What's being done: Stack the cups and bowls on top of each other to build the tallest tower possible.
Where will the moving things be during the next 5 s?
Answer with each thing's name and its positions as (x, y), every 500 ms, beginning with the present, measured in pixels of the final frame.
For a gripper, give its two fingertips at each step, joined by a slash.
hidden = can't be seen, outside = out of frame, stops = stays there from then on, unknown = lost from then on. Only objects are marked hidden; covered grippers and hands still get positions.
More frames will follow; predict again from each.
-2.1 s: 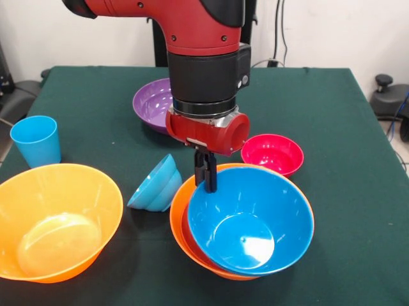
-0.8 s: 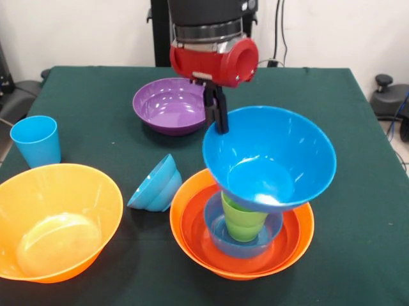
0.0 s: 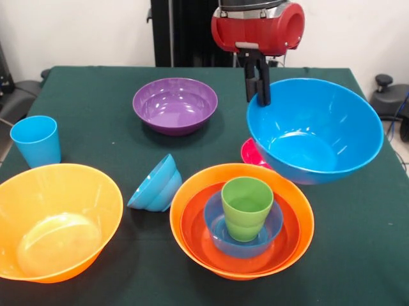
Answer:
large blue bowl: (315, 131) (298, 132) (284, 135) (278, 144) (278, 153) (273, 149) (271, 143) (256, 149) (234, 159) (236, 161) (249, 157)
gripper: (260, 106)/(260, 106) (246, 107)/(246, 107) (232, 109)/(232, 109) (230, 120)/(230, 120) (231, 128)/(231, 128) (225, 123)/(225, 123) (222, 115)/(222, 115) (215, 121)/(215, 121) (185, 129)/(185, 129) (181, 137)/(181, 137) (203, 133)/(203, 133)

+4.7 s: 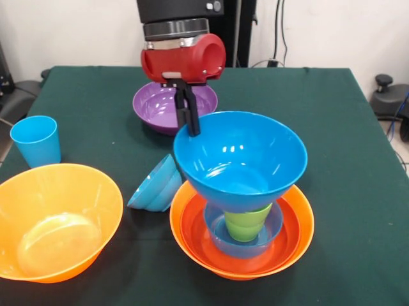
large blue bowl: (240, 161) (254, 154) (256, 156) (256, 159) (256, 161) (258, 162) (261, 166) (263, 169) (264, 171) (251, 171) (242, 170)
gripper: (191, 136)/(191, 136) (208, 131)/(208, 131) (209, 133)/(209, 133) (209, 135)/(209, 135) (209, 136)/(209, 136) (209, 136)/(209, 136) (215, 144)/(215, 144) (220, 149)/(220, 149) (219, 151)/(219, 151) (209, 150)/(209, 150) (198, 148)/(198, 148)

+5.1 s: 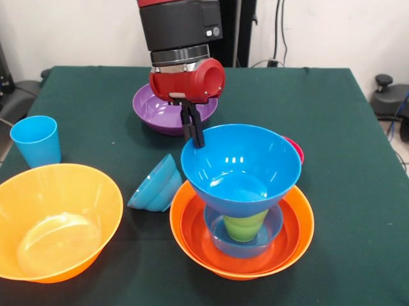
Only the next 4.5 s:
gripper: (198, 147)/(198, 147) (199, 148)/(199, 148) (202, 147)/(202, 147) (204, 147)/(204, 147) (204, 147)/(204, 147) (214, 147)/(194, 145) (212, 145)/(191, 143) (212, 138)/(191, 136) (205, 115)/(183, 114) (192, 94)/(169, 92)

